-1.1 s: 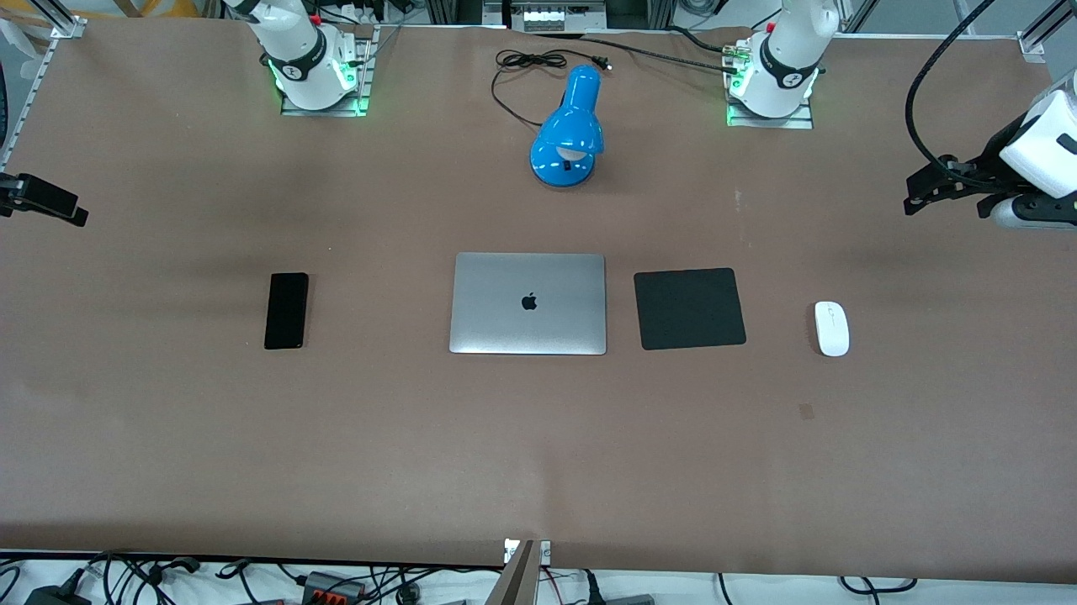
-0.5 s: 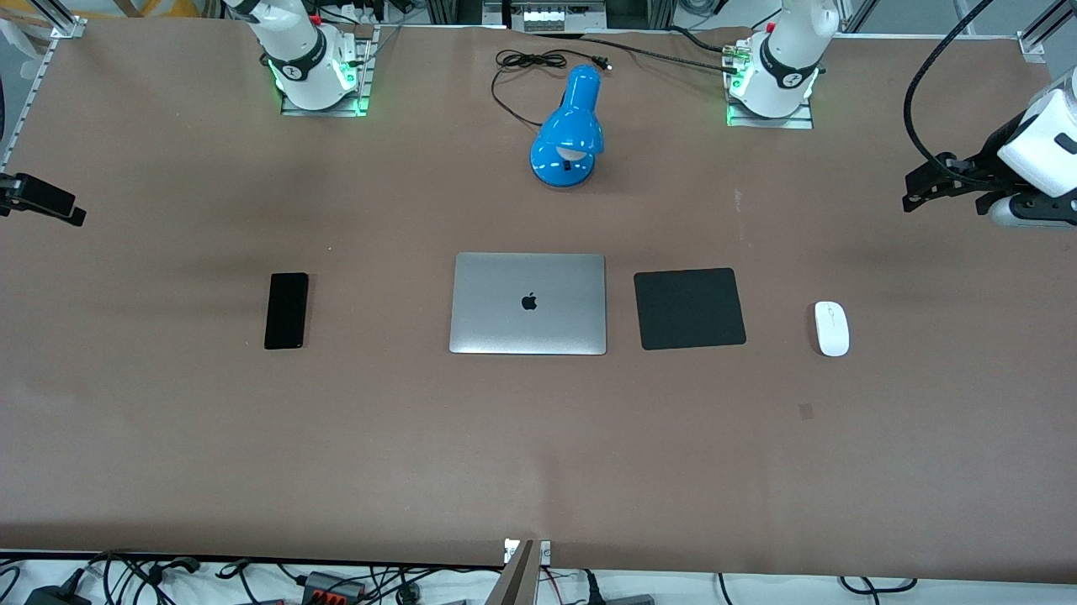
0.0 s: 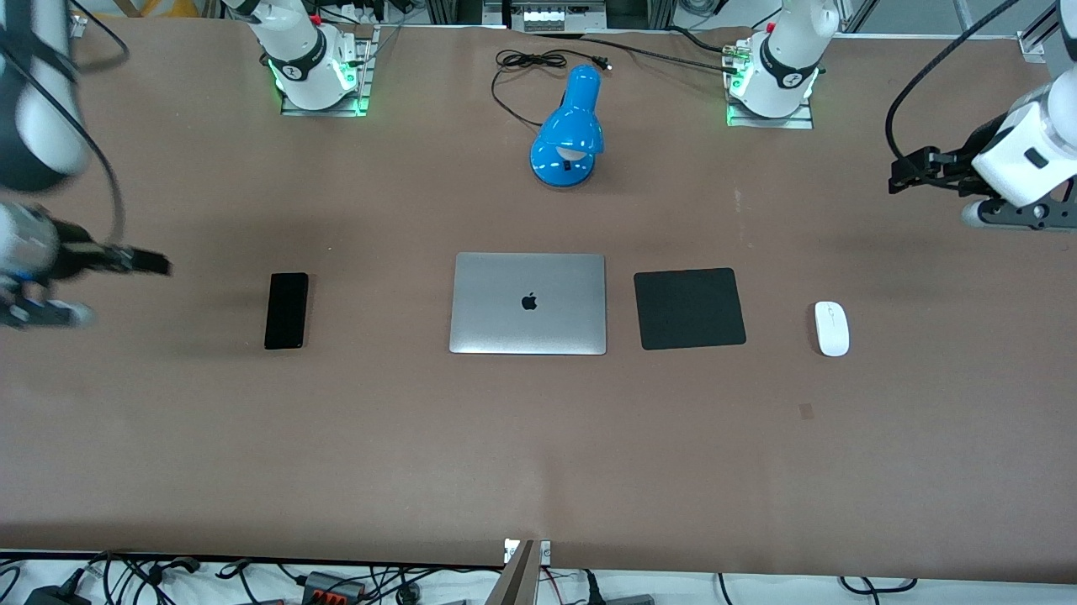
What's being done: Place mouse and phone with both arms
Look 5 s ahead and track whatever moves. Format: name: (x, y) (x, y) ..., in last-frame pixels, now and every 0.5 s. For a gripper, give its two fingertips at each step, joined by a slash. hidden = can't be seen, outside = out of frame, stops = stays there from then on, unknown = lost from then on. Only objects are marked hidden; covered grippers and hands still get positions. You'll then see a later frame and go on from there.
black phone: (286, 311) (286, 311) (286, 311) (286, 311) (286, 311) (288, 312) (321, 319) (392, 328) (396, 328) stops
white computer mouse: (831, 328) (831, 328) (831, 328) (831, 328) (831, 328) (834, 328) (827, 322) (783, 303) (751, 305) (718, 308) (695, 309)
robot's left gripper: (892, 188)/(955, 191) (880, 255)/(934, 255) (848, 311)/(897, 313) (818, 320)/(862, 323) (809, 334)/(849, 338) (815, 339)/(843, 341) (828, 333)/(859, 338) (732, 304)/(762, 308) (684, 314)/(712, 313) (681, 315)/(709, 315) (673, 317)/(715, 316)
robot's right gripper: (112, 268)/(169, 270) (230, 321)/(276, 325) (250, 314)/(293, 318) (261, 306)/(302, 310) (265, 303)/(306, 307) (268, 303)/(309, 307) (293, 314)/(328, 318) (384, 321)/(420, 324) (387, 322)/(423, 324) (362, 349)/(409, 354) (160, 283)/(213, 302)

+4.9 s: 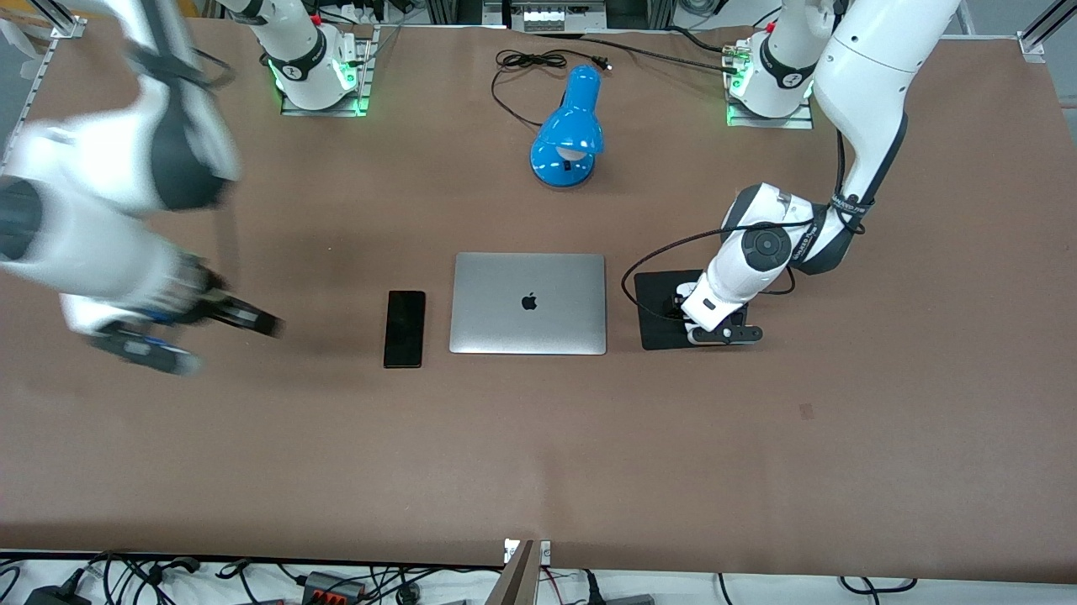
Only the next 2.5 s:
robot's left gripper: (673, 316)/(712, 315) (690, 317)/(736, 315) (764, 274)/(824, 271) (852, 248)/(920, 248) (892, 221)/(958, 224) (903, 211)/(968, 212)
robot's right gripper: (223, 310)/(273, 328) (97, 246)/(152, 267) (88, 213)/(144, 232) (52, 230)/(117, 223) (55, 215)/(116, 224) (52, 216)/(113, 226)

